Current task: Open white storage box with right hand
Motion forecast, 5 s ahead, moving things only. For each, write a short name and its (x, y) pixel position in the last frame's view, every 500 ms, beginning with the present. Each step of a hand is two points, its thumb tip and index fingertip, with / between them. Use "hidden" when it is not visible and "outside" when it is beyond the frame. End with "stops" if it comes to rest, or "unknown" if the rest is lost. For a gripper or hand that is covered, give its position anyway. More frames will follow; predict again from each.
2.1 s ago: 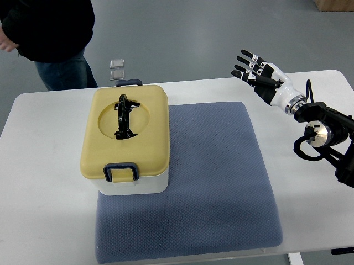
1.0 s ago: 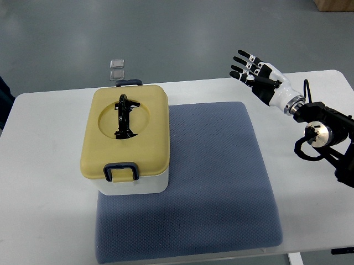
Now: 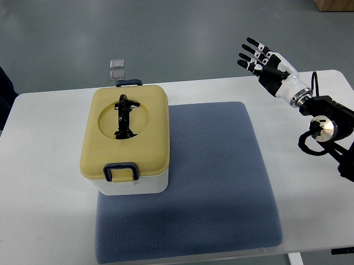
right robot hand: (254, 72)/(247, 39) (255, 53)/(252, 21) (218, 49)/(216, 16) (167, 39)/(156, 6) (131, 77)/(87, 42) (138, 108)/(89, 98) (141, 120)/(97, 120) (142, 124)/(107, 127) (140, 125)/(111, 128) (138, 127)/(116, 130) (132, 121)/(113, 124)

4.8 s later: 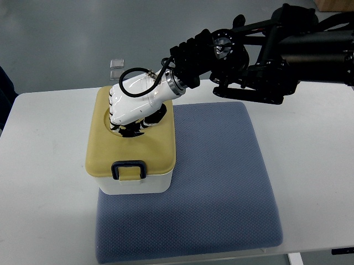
yellow box lid: (132, 129) (119, 122) (112, 103) (126, 64) (171, 46) (211, 69) (214, 93) (216, 110) (216, 133) (217, 158) (218, 159)
right robot hand: (137, 128)/(118, 131) (126, 110)/(104, 114) (126, 83)/(100, 85) (149, 42)/(124, 38) (196, 26)/(176, 17) (233, 55)/(216, 46) (233, 80)/(217, 74) (233, 98)/(218, 94) (235, 113)/(210, 104) (241, 118)/(200, 100) (211, 61)/(213, 30)

